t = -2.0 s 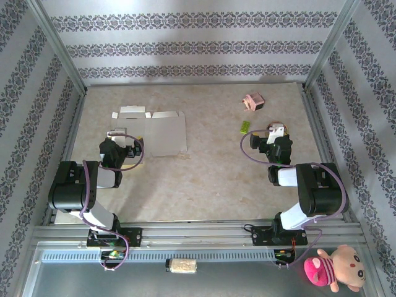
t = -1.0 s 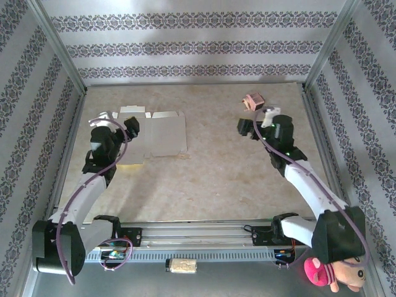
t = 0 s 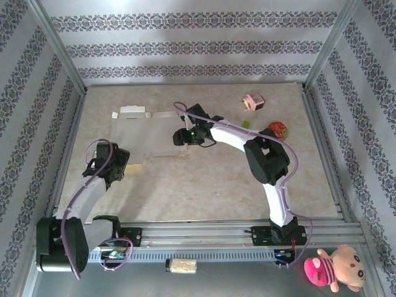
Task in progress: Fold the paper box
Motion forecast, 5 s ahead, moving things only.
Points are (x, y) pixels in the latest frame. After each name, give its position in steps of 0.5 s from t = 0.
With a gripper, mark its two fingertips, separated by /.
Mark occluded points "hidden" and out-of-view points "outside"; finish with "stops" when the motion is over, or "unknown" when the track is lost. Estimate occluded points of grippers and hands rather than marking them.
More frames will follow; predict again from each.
white and yellow paper box: (148, 134) (152, 133) (156, 132) (176, 139) (201, 149) (205, 150) (203, 148) (200, 146) (199, 145) (201, 145) (203, 145)
robot's left gripper: (120, 169)/(125, 155) (126, 163)/(129, 151) (130, 157)/(130, 157) (149, 144)/(149, 144) (174, 143)/(174, 143) (173, 142)/(173, 142) (170, 141)/(170, 141) (169, 137)/(169, 137) (169, 130)/(169, 130) (172, 127)/(172, 127) (174, 127)/(174, 128)
robot's right gripper: (176, 142)/(187, 142) (168, 141)/(179, 141) (171, 141)/(184, 141) (198, 119)/(217, 119) (223, 122)/(242, 120) (224, 131)/(238, 130) (226, 128)/(231, 128) (220, 133)/(222, 133) (218, 140)/(220, 139) (218, 132)/(235, 124) (207, 120)/(214, 101)

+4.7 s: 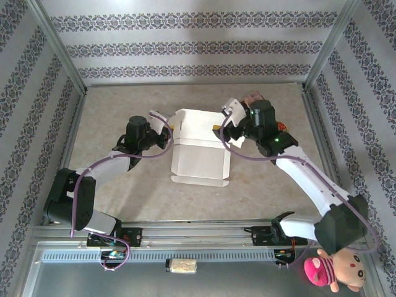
white and yellow paper box: (202, 145) (203, 145) (203, 145) (203, 140) (204, 139) (205, 138) (207, 137) (198, 142) (192, 148) (192, 153) (192, 155)
robot's left gripper: (173, 127)/(173, 128) (174, 127)/(174, 128) (172, 127)/(175, 129) (161, 122)/(167, 118) (179, 119)/(180, 110) (189, 115)/(189, 113) (189, 115)/(189, 115) (183, 119)/(183, 119) (181, 125)/(181, 125) (182, 128)/(183, 128) (183, 126)/(186, 121)
robot's right gripper: (215, 126)/(230, 110) (206, 121)/(209, 110) (205, 119)/(205, 119) (206, 119)/(206, 118) (202, 120)/(202, 120) (204, 121)/(204, 120) (189, 133)/(193, 123) (198, 111)/(210, 107) (185, 128)/(196, 127) (184, 135)/(194, 135) (186, 135)/(195, 136)

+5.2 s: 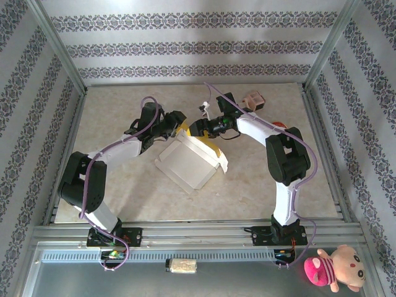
white and yellow paper box: (191, 155) (189, 158) (185, 163) (188, 166) (190, 168) (191, 170) (191, 171) (191, 171) (192, 162) (197, 151) (200, 148)
robot's left gripper: (182, 125)/(185, 118) (165, 116)/(174, 110) (162, 114)/(168, 113) (162, 124)/(168, 123) (162, 125)/(168, 124) (163, 125)/(168, 124) (163, 128)/(169, 127) (163, 130)/(169, 129) (162, 127)/(168, 126) (166, 121)/(168, 120) (174, 121)/(175, 120)
robot's right gripper: (188, 134)/(196, 136) (190, 134)/(197, 135) (191, 138)/(195, 138) (199, 143)/(202, 141) (205, 145)/(208, 143) (209, 151)/(214, 146) (217, 157)/(229, 148) (223, 161)/(229, 158) (222, 146)/(222, 146) (220, 128)/(220, 127) (217, 123)/(217, 122)

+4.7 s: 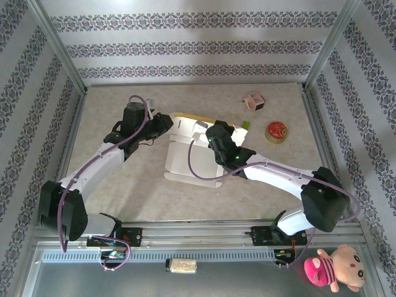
white and yellow paper box: (200, 147) (200, 149) (200, 149) (200, 148) (200, 149) (201, 155) (201, 157) (201, 152) stops
robot's left gripper: (171, 122)/(172, 121) (170, 117)/(174, 115) (171, 119)/(174, 116) (176, 122)/(176, 122) (183, 122)/(184, 122) (169, 127)/(171, 126) (173, 148)/(174, 148) (173, 153)/(177, 154) (171, 144)/(180, 147) (170, 138)/(179, 139) (176, 142)/(179, 142)
robot's right gripper: (219, 123)/(219, 123) (216, 126)/(217, 126) (216, 126)/(216, 126) (215, 126)/(216, 126) (217, 128)/(217, 128) (216, 130)/(216, 129) (214, 130)/(215, 130) stops

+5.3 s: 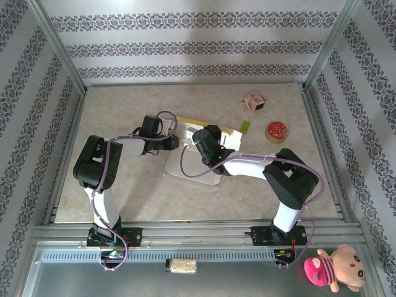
white and yellow paper box: (200, 152) (201, 153) (199, 152) (199, 152) (198, 152) (200, 154) (199, 155) (198, 156) (197, 157) stops
robot's left gripper: (178, 143)/(179, 143) (184, 146)/(187, 146) (159, 125)/(166, 126) (160, 122)/(167, 126) (167, 127)/(170, 129) (172, 134)/(172, 134) (174, 130)/(174, 130) (178, 128)/(178, 128) stops
robot's right gripper: (213, 127)/(213, 127) (213, 128)/(213, 128) (213, 128)/(213, 128) (212, 128)/(212, 128) (211, 127)/(211, 127) (212, 128)/(212, 128) (195, 143)/(204, 125) (202, 116)/(216, 114) (185, 118)/(199, 121) (194, 132)/(207, 132) (200, 127)/(208, 129)

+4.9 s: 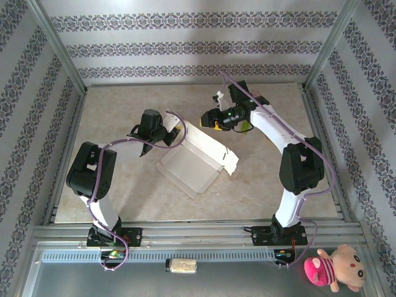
white and yellow paper box: (195, 158) (194, 158) (194, 159) (193, 159) (193, 159) (194, 166) (201, 169) (208, 171) (208, 171) (208, 171) (210, 167)
robot's left gripper: (179, 129)/(179, 129) (179, 128)/(179, 129) (179, 128)/(179, 129) (179, 129)/(179, 129) (184, 133)/(184, 133) (190, 140)/(195, 144) (191, 142)/(196, 147) (192, 145)/(192, 145) (191, 143)/(191, 143) (191, 142)/(191, 142) (193, 139)/(195, 140)
robot's right gripper: (200, 125)/(209, 128) (199, 132)/(205, 133) (196, 137)/(203, 138) (197, 139)/(202, 139) (197, 134)/(202, 134) (199, 139)/(206, 138) (199, 141)/(204, 140) (202, 145)/(213, 139) (222, 151)/(229, 145) (226, 147)/(229, 144) (226, 139)/(227, 139)

